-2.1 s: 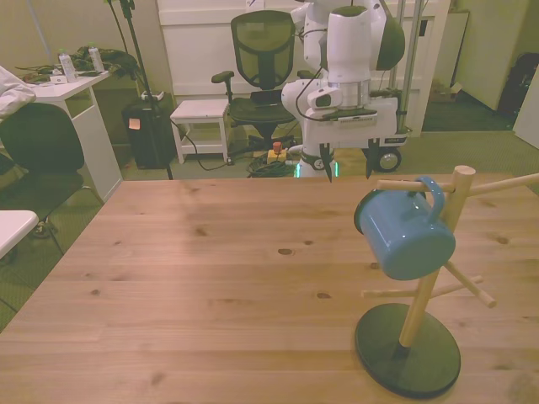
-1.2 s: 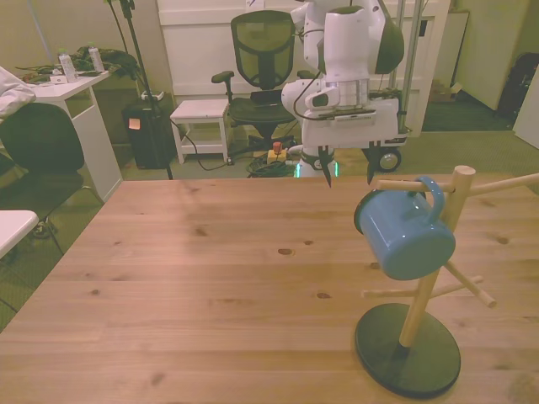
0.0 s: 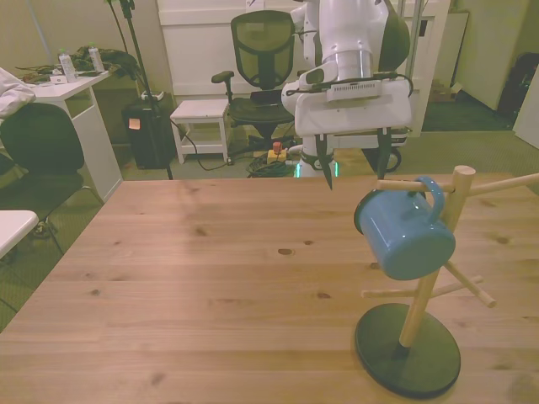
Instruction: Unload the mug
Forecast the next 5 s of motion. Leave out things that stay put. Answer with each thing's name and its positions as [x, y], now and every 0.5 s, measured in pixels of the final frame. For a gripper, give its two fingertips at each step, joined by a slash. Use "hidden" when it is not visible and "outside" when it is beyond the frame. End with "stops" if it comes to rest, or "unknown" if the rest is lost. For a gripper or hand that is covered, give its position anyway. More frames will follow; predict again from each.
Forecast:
blue enamel mug: [405, 231] [405, 231] [405, 231] [405, 231] [406, 228] [414, 221] [427, 229] [436, 235] [448, 239] [467, 233] [467, 224]
wooden mug tree with black base: [430, 288] [430, 288] [430, 288] [430, 288] [431, 289] [440, 292] [451, 298] [456, 301] [463, 304] [476, 309] [476, 312]
gripper: [334, 185]/[381, 181] [329, 183]/[383, 178] [324, 192]/[383, 188] [329, 195]/[393, 194] [337, 201]/[405, 200] [370, 222]/[447, 216] [377, 219]/[454, 210] [391, 217]/[444, 210] [412, 210]/[428, 208] [424, 209]/[425, 209] [436, 195]/[437, 195]

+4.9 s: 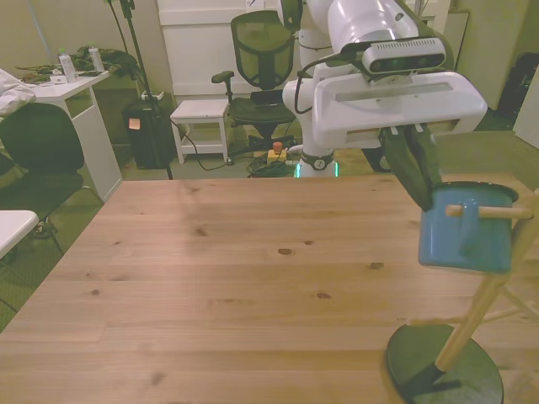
blue enamel mug: [467, 227] [463, 212] [424, 201] [401, 197] [381, 217] [362, 236] [346, 243] [336, 233] [342, 222] [356, 235] [357, 249]
gripper: [434, 198]/[435, 198] [428, 180]/[429, 180] [392, 171]/[393, 170] [369, 170]/[370, 170] [352, 197]/[353, 197] [339, 221]/[339, 221] [322, 237]/[323, 237] [314, 226]/[314, 226] [329, 213]/[329, 213] [344, 228]/[345, 227] [338, 245]/[338, 244]

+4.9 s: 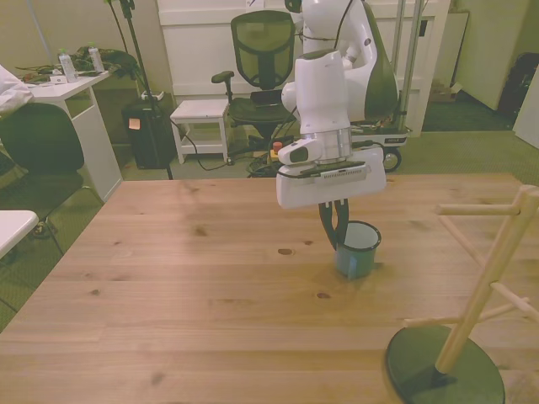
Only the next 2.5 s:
gripper: [338, 243]/[338, 243] [338, 245]/[338, 245] [338, 245]/[340, 245] [328, 247]/[350, 243] [325, 241]/[364, 233] [339, 207]/[379, 195]

